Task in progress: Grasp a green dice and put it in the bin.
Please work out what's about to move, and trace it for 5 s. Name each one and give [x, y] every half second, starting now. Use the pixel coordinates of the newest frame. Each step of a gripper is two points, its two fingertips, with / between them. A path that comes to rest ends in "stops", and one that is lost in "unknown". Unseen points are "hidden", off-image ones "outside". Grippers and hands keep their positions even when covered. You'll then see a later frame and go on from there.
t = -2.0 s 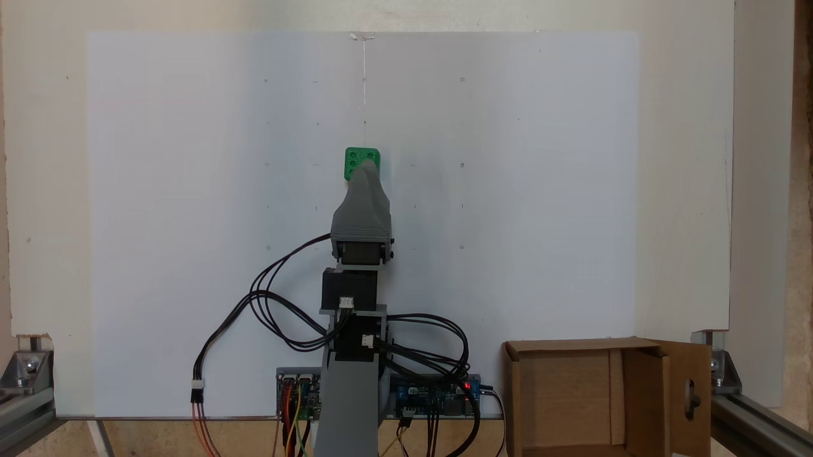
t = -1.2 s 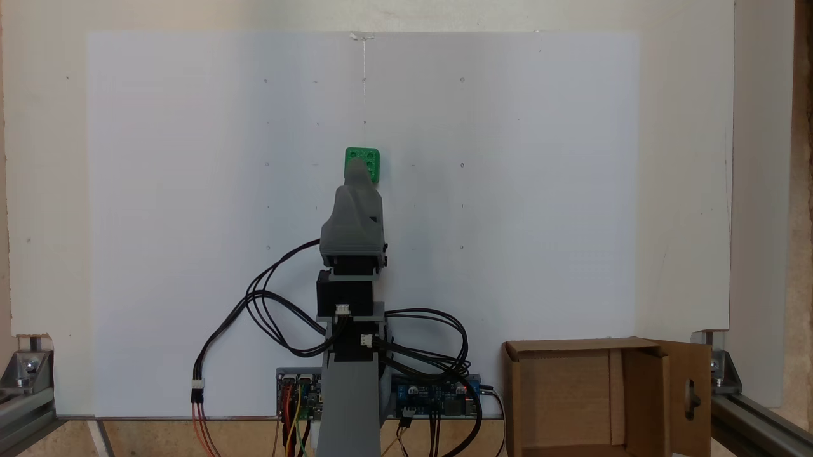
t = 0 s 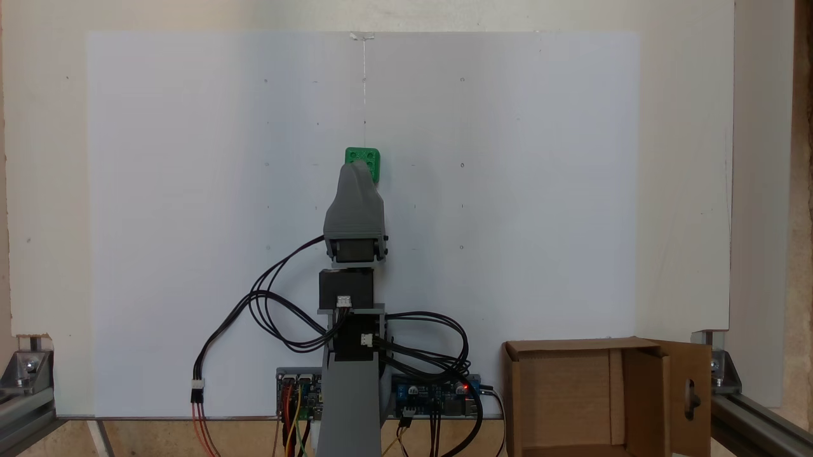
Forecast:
gripper: [344, 171]/[352, 168] [344, 116]/[352, 141] [328, 138]/[339, 183] [332, 170]/[340, 222] [348, 136]/[349, 193] [352, 124]/[350, 181] [358, 124]/[352, 180] [356, 121]/[352, 173] [352, 121]/[349, 172] [351, 123]/[348, 173] [362, 124]/[357, 173]

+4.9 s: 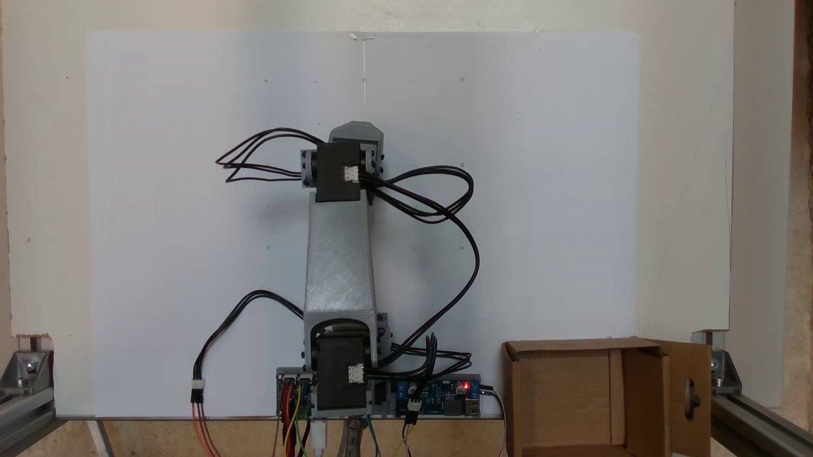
green dice: hidden hidden hidden hidden hidden hidden hidden hidden [564, 291] [575, 357] [586, 399]
gripper: [360, 126]/[355, 175] [366, 126]/[360, 173] [365, 128]/[360, 175] [366, 126]/[360, 172] [367, 133]/[362, 174] [364, 154]/[361, 177] [371, 131]/[366, 158] [416, 144]/[405, 171] [603, 277]/[575, 288] [616, 390]/[587, 393] [644, 399]/[586, 404]

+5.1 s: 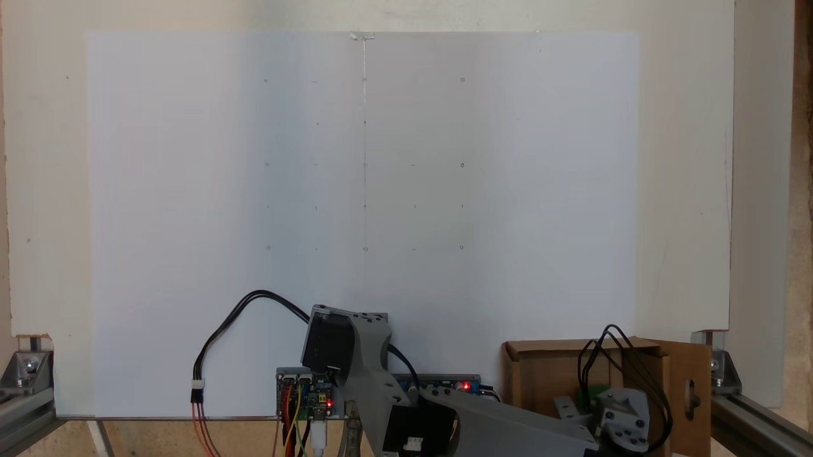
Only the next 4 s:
gripper: [650, 398]/[592, 403] [661, 176]/[601, 210] [321, 32]/[329, 89] [358, 105]/[359, 141] [358, 132]/[360, 150] [364, 154]/[365, 166] [369, 166]/[370, 172] stops

